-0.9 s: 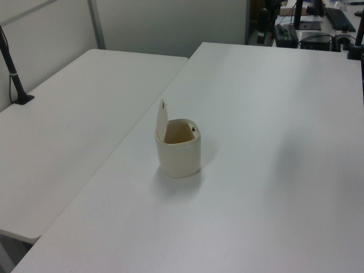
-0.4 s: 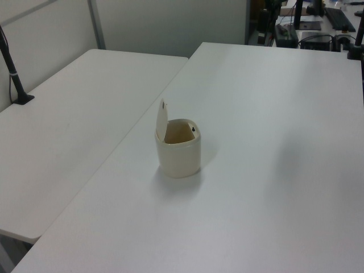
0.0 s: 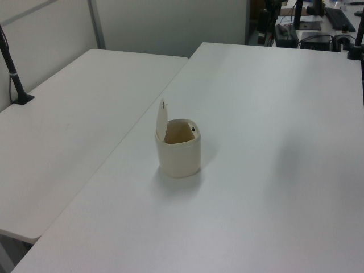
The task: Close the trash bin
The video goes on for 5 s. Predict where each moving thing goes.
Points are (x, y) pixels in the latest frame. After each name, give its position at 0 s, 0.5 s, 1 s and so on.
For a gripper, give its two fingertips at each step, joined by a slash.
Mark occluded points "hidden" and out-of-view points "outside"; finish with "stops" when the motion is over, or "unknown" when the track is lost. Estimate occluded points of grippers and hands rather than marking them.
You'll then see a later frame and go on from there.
gripper: (270, 33)/(261, 44) (271, 34)/(262, 44) (271, 37)/(259, 48) (264, 42)/(247, 51) (236, 53)/(220, 57) (206, 69)/(205, 69) (181, 76)/(180, 76) (166, 88)/(165, 88) (157, 94)/(157, 94) (156, 106)/(156, 106) (158, 106)/(157, 106)

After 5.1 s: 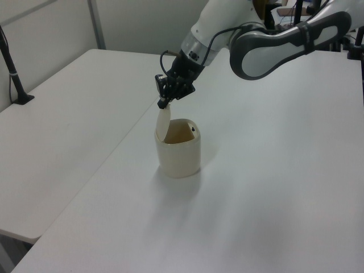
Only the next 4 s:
gripper: (160, 106)/(160, 106) (172, 108)/(172, 108) (184, 116)/(184, 116) (188, 123)/(188, 123) (188, 126)/(188, 126) (189, 125)/(189, 125) (212, 97)/(207, 98) (260, 52)/(241, 58) (279, 31)/(266, 39)

